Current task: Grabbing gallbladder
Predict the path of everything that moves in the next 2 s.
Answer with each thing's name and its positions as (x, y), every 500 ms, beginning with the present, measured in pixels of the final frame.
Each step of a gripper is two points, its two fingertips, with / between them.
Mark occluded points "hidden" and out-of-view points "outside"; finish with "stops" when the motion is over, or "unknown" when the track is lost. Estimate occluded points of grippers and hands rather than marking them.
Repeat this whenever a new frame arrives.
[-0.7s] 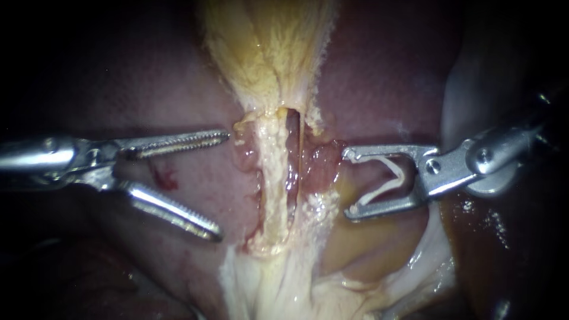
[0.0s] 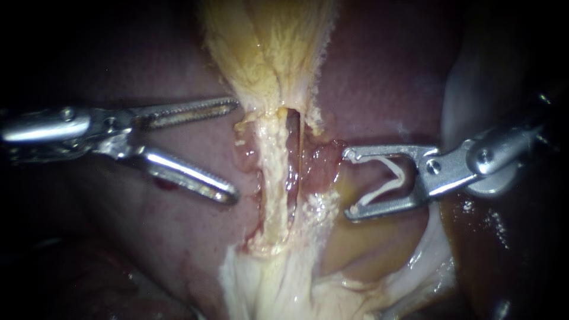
left gripper: (238, 104)/(236, 199) (253, 88)/(261, 163) (268, 111)/(270, 136) (257, 117)/(258, 135) (224, 106)/(223, 124)

